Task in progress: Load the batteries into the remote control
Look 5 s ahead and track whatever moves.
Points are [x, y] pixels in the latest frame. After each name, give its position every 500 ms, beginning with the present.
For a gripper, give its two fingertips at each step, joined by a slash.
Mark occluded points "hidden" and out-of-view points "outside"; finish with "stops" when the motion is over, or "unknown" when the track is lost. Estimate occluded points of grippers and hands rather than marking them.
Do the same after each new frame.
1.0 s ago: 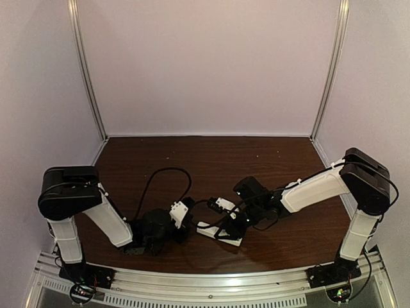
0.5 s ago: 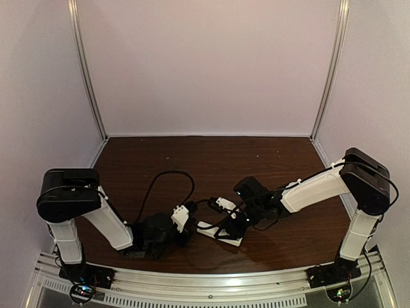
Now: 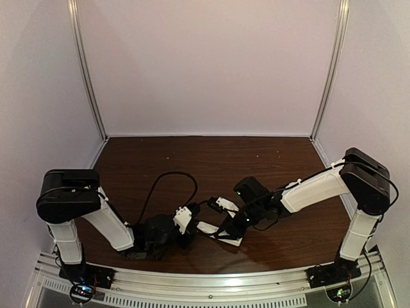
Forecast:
robot's left gripper: [198, 221]/[198, 221] [203, 222]/[203, 222] [191, 221]/[191, 221] [198, 222]/[198, 222] [199, 223]/[199, 223] [200, 224]/[200, 224] [173, 200]/[187, 208] [163, 196]/[178, 216] [201, 222]/[204, 244] [213, 227]/[212, 242] [217, 232]/[215, 242]

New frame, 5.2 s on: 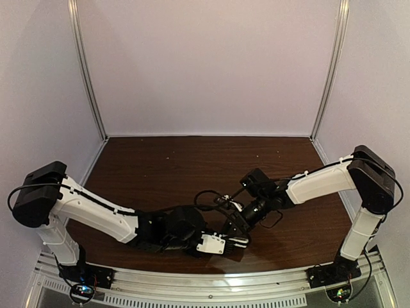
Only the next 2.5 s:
white remote control: [225, 237] [222, 229] [216, 206] [212, 199] [208, 203] [204, 202]
robot's left gripper: [217, 234]/[216, 240] [215, 234]/[215, 240] [211, 208]/[213, 211] [210, 204]/[213, 204] [205, 206]/[209, 205] [183, 199]/[198, 195]
robot's right gripper: [219, 238]/[223, 238] [233, 188]/[239, 190] [251, 165]/[258, 169] [251, 169]/[259, 173] [251, 171]/[259, 175] [252, 175]/[260, 179]

